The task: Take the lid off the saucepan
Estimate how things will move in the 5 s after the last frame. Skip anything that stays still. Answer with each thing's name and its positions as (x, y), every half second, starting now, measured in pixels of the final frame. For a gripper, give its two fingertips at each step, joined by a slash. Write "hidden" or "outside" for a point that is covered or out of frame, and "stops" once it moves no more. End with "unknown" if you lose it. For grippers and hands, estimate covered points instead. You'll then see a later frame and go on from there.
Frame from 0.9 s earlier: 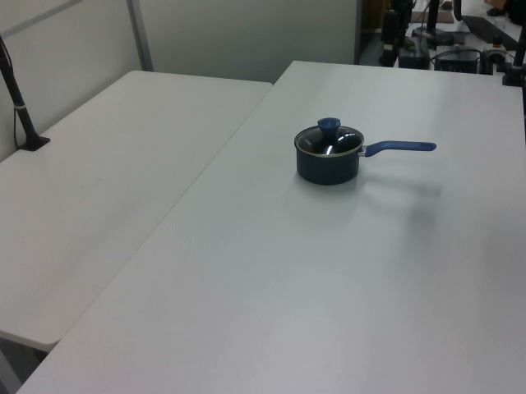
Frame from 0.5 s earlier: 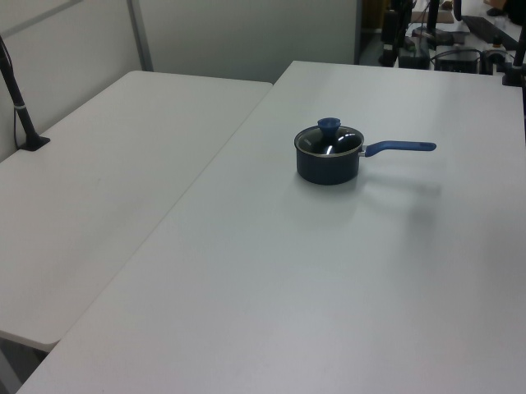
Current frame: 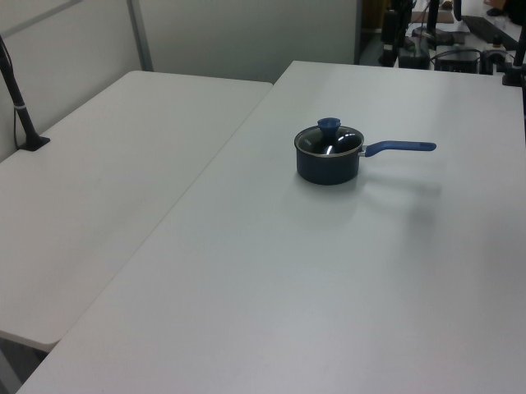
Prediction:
glass lid with blue knob: (329, 139) (329, 139) (329, 139) (328, 139) (327, 139) (349, 140) (395, 163) (384, 198) (377, 206) stops
gripper: (399, 47)/(388, 61) (364, 69)/(356, 85) (338, 105)/(330, 123) (334, 115)/(327, 134) (331, 121)/(326, 135) (339, 112)/(335, 125) (391, 142)/(393, 157) (386, 176)/(386, 193) (380, 161)/(374, 187) (385, 85)/(371, 107) (387, 53)/(372, 68)

